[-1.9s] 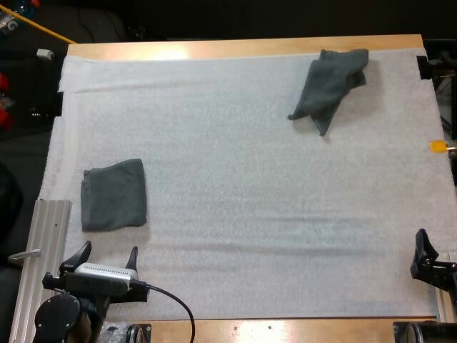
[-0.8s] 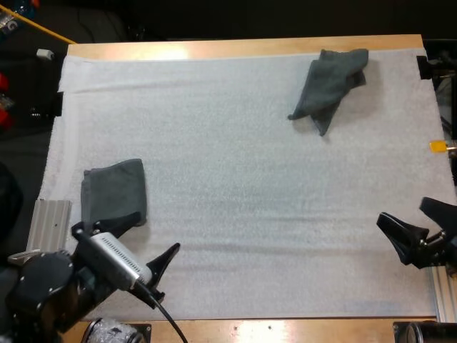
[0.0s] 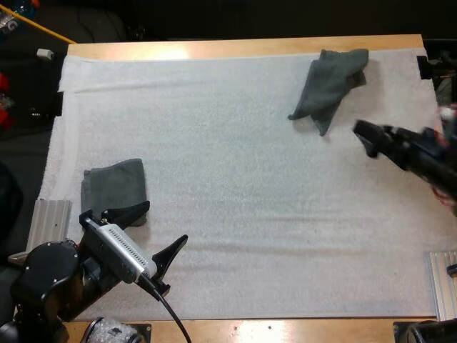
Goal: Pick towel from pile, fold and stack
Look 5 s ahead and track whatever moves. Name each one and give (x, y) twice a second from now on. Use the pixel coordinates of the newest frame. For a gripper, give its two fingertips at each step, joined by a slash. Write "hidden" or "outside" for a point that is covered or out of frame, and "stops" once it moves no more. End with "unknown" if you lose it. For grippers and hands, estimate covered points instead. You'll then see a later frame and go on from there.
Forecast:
dark gray towel: (330, 85) (330, 85) (329, 86) (328, 87) (334, 108) (343, 141) (353, 173) (320, 187) (275, 196) (254, 200) (248, 199)
robot's left gripper: (151, 209)/(185, 235) (151, 209)/(185, 235) (151, 215)/(184, 239) stops
robot's right gripper: (352, 127)/(397, 120) (327, 100)/(365, 110) (325, 76)/(360, 93) (329, 89)/(336, 94) (345, 52)/(345, 52) (371, 59)/(372, 59) (366, 131)/(366, 130) (304, 188)/(304, 188) (246, 161)/(247, 161) (222, 189)/(249, 178) (266, 197)/(297, 185)

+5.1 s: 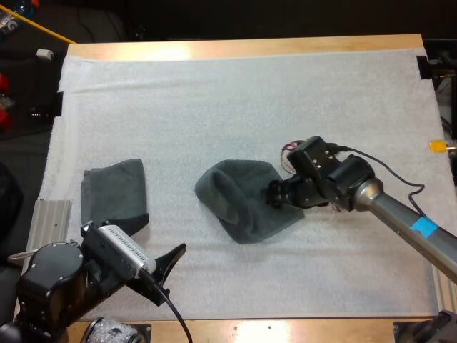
dark gray towel: (247, 199) (247, 199) (247, 199) (248, 192) (280, 169) (296, 177) stops
robot's left gripper: (150, 224)/(183, 246) (145, 257)/(177, 276) (160, 274)/(187, 295) (160, 274)/(187, 296) (160, 274)/(187, 296) (168, 255)/(194, 279) (203, 224)/(226, 248) (247, 208)/(269, 236) (260, 203)/(282, 226) (271, 200)/(291, 221) (276, 210)/(282, 216)
robot's right gripper: (275, 199)/(305, 188) (288, 219)/(317, 211) (287, 212)/(305, 209) (306, 180)/(307, 180) (359, 160)/(360, 160) (369, 181)/(370, 181) (361, 180)/(362, 180) stops

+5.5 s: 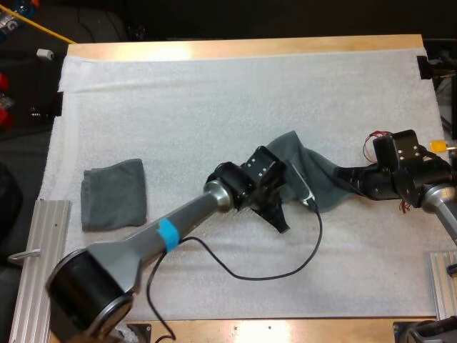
dark gray towel: (296, 177) (302, 206) (307, 234) (313, 263) (290, 245) (268, 227) (268, 213) (266, 206) stops
robot's left gripper: (285, 199)/(287, 201) (272, 187)/(273, 188) (253, 228)/(254, 230) (236, 255)/(237, 256) (226, 242)/(227, 243) (217, 178)/(218, 178) (212, 160)/(213, 160) (193, 148)/(219, 156) (171, 160)/(202, 167) (155, 196)/(188, 201) (149, 228)/(181, 234)
robot's right gripper: (359, 182)/(359, 182) (372, 171)/(373, 171) (383, 190)/(383, 190) (367, 237)/(367, 237) (348, 230)/(349, 230) (318, 175)/(319, 174) (316, 151)/(316, 151) (297, 135)/(327, 130) (326, 152)/(359, 141) (345, 200)/(380, 185) (354, 245)/(386, 234)

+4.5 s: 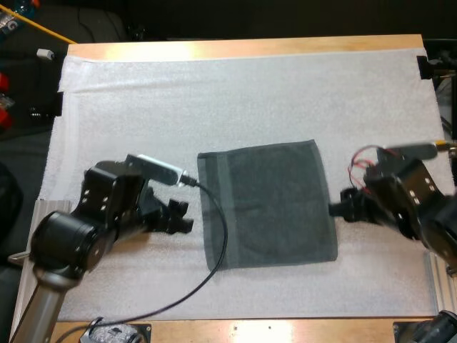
robot's left gripper: (155, 196)/(188, 201) (149, 228)/(181, 234) (159, 246)/(188, 251) (162, 252)/(190, 257) (162, 251)/(191, 256) (168, 255)/(194, 266) (188, 264)/(210, 276) (213, 268)/(232, 288) (222, 262)/(241, 282) (232, 263)/(241, 273) (222, 257)/(236, 271)
robot's right gripper: (345, 200)/(380, 185) (354, 245)/(386, 234) (341, 263)/(360, 258) (330, 253)/(348, 253) (329, 250)/(340, 251) (336, 249)/(337, 249) (343, 249)/(344, 249) stops

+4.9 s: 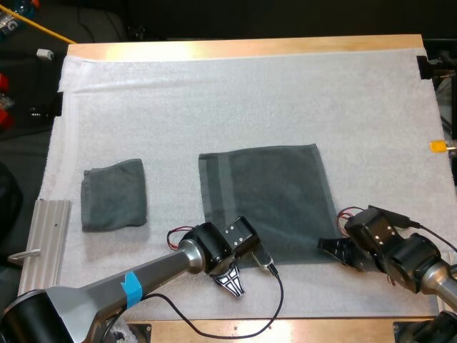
dark gray towel: (268, 207) (269, 208) (269, 209) (271, 212) (278, 225) (274, 215) (269, 204) (268, 200) stops
robot's left gripper: (222, 256)/(236, 270) (222, 260)/(236, 274) (228, 263)/(232, 267) (228, 260)/(231, 264) (243, 273)/(245, 275) (236, 255)/(238, 256) (215, 202)/(217, 203) (220, 209)/(222, 209) (223, 200)/(225, 200) (219, 198)/(226, 199) (209, 176)/(236, 181)
robot's right gripper: (343, 249)/(344, 249) (346, 252)/(347, 252) (346, 252)/(347, 252) (349, 252)/(350, 252) (352, 251)/(353, 251) (343, 242)/(344, 242) (318, 212)/(319, 212) (327, 199)/(328, 199) (333, 185)/(334, 185) (319, 169)/(333, 177) (313, 159)/(338, 160)

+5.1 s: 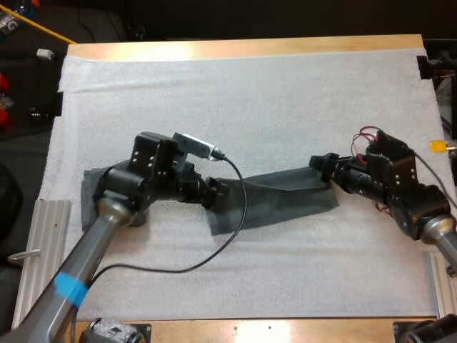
robot's left gripper: (205, 177)/(233, 183) (186, 195)/(215, 201) (181, 207)/(210, 213) (181, 208)/(210, 213) (181, 208)/(210, 213) (181, 208)/(211, 213) (181, 208)/(211, 213) (181, 208)/(211, 213) (180, 214)/(209, 217) (177, 220)/(205, 217) (175, 229)/(204, 225)
robot's right gripper: (316, 164)/(342, 162) (335, 187)/(365, 176) (343, 189)/(345, 188) (316, 187)/(317, 187) (309, 190)/(309, 190) (309, 189)/(309, 189) (311, 160)/(311, 160) (319, 131)/(319, 131) (325, 146)/(354, 133) (357, 145)/(381, 142) (343, 174)/(362, 173)

